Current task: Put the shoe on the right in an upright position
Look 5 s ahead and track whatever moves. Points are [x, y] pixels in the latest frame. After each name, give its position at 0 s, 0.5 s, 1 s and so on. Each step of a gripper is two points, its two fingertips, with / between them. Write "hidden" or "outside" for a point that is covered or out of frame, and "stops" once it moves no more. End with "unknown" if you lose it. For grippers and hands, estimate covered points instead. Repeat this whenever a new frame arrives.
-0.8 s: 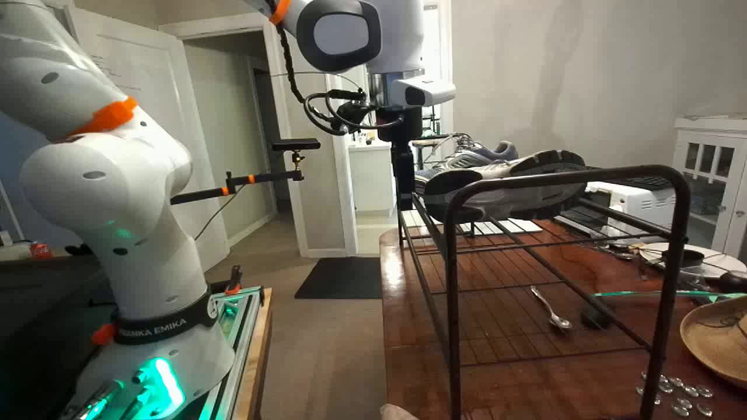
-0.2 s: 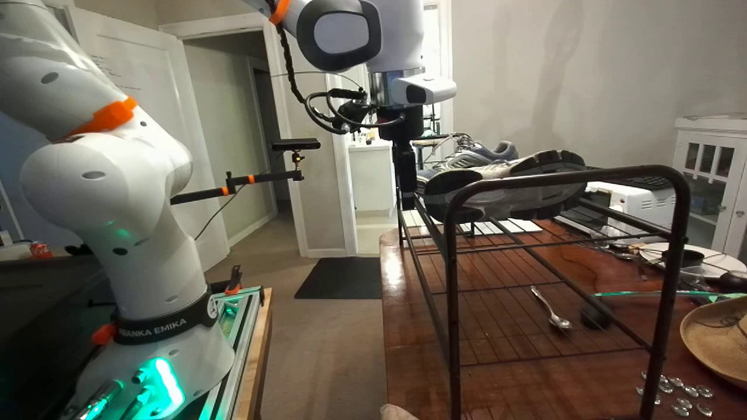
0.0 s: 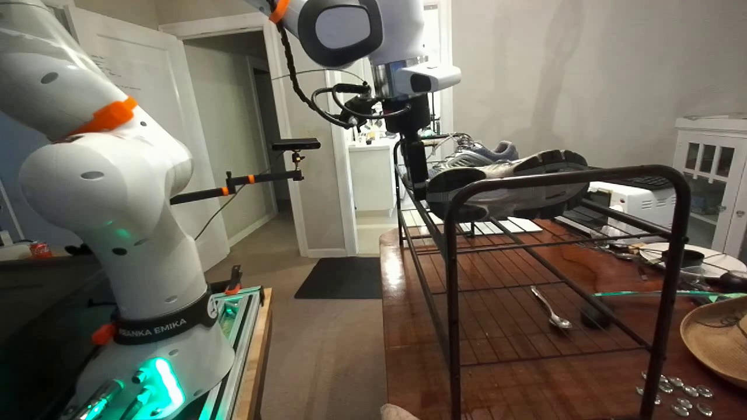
gripper: [421, 200]/[413, 182] [440, 176]/[429, 161] [435, 179]/[424, 166] [474, 168]/[452, 164] [493, 166]/[462, 172] [507, 166]/[471, 180] [514, 172]/[486, 184] [511, 175]/[505, 176] [501, 174]/[498, 174] [488, 177]/[483, 173] [498, 149]/[483, 141]

